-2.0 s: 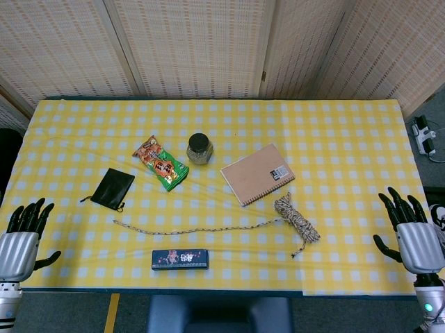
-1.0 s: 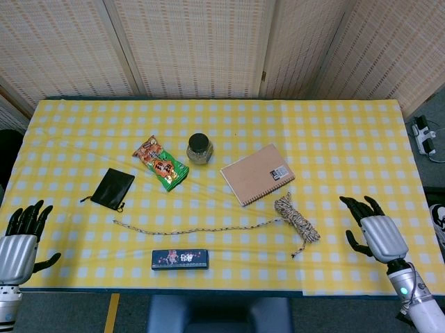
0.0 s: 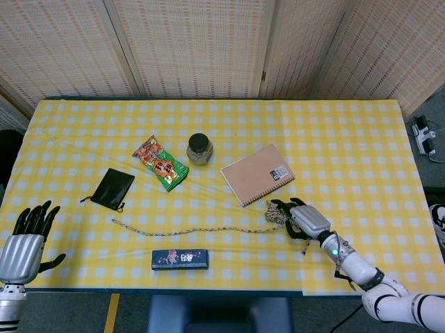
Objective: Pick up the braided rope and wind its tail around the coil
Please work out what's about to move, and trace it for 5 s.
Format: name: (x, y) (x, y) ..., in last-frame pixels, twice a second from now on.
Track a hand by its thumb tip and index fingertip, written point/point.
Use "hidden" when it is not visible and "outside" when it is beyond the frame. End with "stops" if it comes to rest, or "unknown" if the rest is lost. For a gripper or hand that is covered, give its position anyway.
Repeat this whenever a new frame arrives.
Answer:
braided rope coil: (280, 220) (275, 224) (275, 223) (275, 223) (275, 224) (276, 223) (277, 209) stops
left robot hand: (65, 255)/(60, 207) (65, 256)/(60, 208) (66, 257)/(61, 209) (66, 257)/(60, 209) (66, 258)/(60, 210) (76, 249)/(75, 204) (106, 232)/(113, 206) (121, 231)/(126, 213) (134, 232)/(139, 219) (134, 232)/(138, 223) (134, 231)/(137, 225)
right robot hand: (287, 222)/(272, 201) (291, 231)/(275, 205) (302, 232)/(288, 202) (297, 231)/(284, 206) (296, 230)/(286, 212) (294, 227)/(288, 211) (296, 213)/(291, 198) (296, 210)/(291, 194) (296, 211)/(291, 196) stops

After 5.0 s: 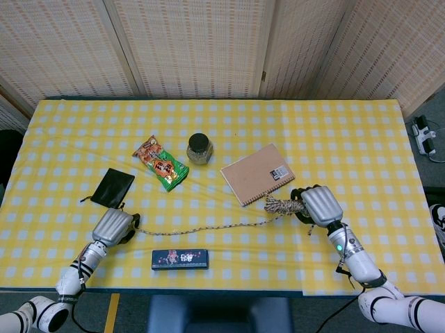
braided rope coil: (279, 208) (279, 208) (262, 214) (223, 234) (207, 231) (209, 206) (218, 187) (224, 185) (223, 194) (215, 215) (202, 237)
left robot hand: (134, 231)/(137, 225) (135, 230)/(137, 225) (136, 210)/(138, 204) (157, 186)/(159, 181) (191, 199)/(195, 192) (187, 220)/(190, 213) (158, 224)/(161, 219) (139, 214)/(141, 210) (136, 207)/(138, 202) (144, 199)/(146, 194) (175, 192)/(178, 187)
right robot hand: (296, 213)/(292, 198) (296, 213)/(292, 198) (278, 220)/(274, 205) (237, 241)/(230, 224) (214, 239)/(206, 221) (212, 215)/(208, 195) (222, 198)/(225, 178) (229, 198)/(232, 177) (231, 208)/(232, 186) (228, 228)/(224, 206) (215, 248)/(208, 228)

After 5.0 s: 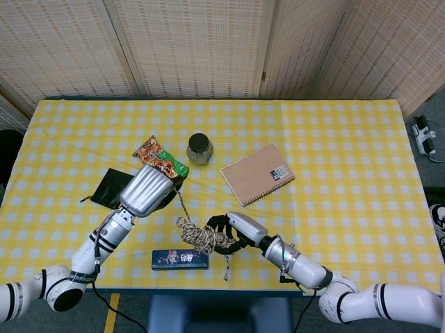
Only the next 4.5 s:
braided rope coil: (202, 237) (196, 232) (200, 200) (215, 193) (219, 190) (214, 201) (207, 210) (210, 199) (212, 203) (222, 200)
left robot hand: (175, 192)/(178, 187) (195, 210)/(202, 203) (186, 231)/(191, 226) (154, 220)/(157, 215) (145, 214)/(147, 209) (156, 217)/(159, 213) (175, 221)/(178, 216) (176, 230)/(179, 225) (170, 230)/(187, 202) (115, 210)/(110, 180)
right robot hand: (215, 248)/(208, 228) (202, 242)/(199, 221) (205, 216)/(207, 195) (219, 207)/(222, 186) (227, 205)/(228, 185) (222, 214)/(220, 194) (216, 221)/(212, 200) (218, 212)/(216, 189) (220, 214)/(217, 192) (229, 210)/(227, 189)

